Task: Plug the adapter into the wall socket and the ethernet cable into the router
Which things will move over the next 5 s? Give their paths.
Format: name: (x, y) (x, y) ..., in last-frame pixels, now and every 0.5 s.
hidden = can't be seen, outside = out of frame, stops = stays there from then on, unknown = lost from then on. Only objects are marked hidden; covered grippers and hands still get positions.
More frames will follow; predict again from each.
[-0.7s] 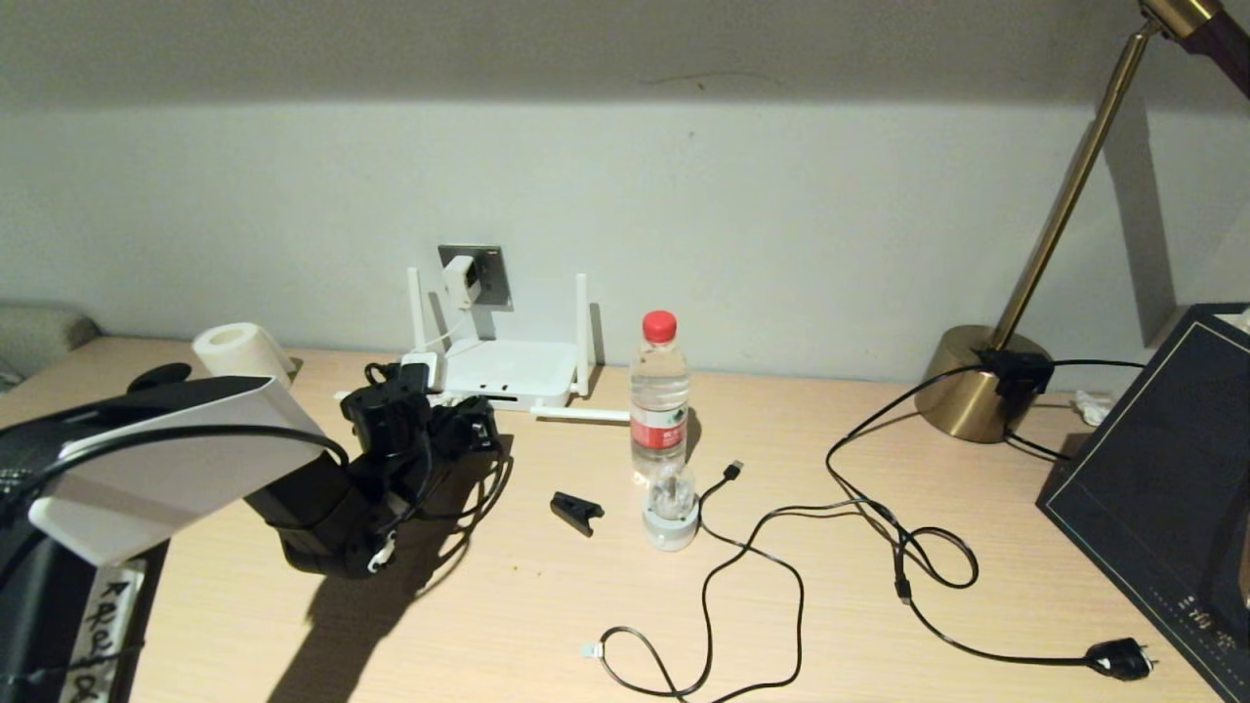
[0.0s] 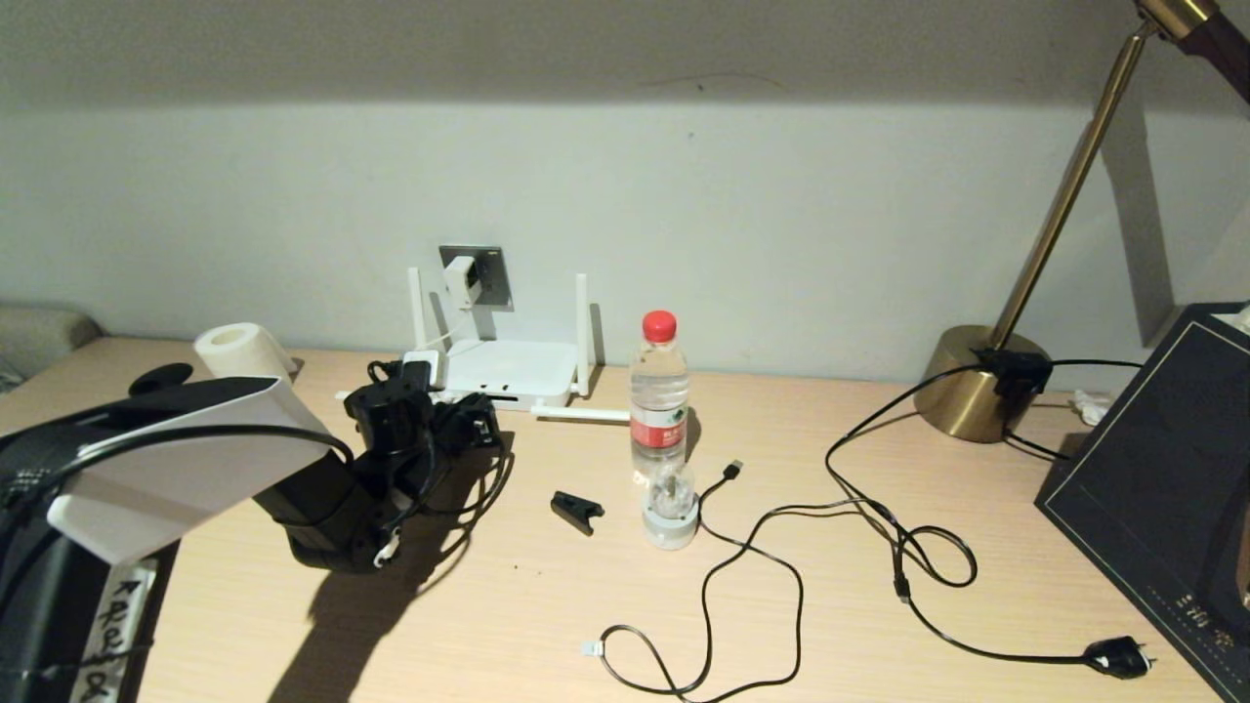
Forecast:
robot's left gripper: (484, 393) (484, 394) (484, 394) (486, 399) (485, 396) (485, 395) (488, 386) (482, 365) (407, 295) (175, 552) outside

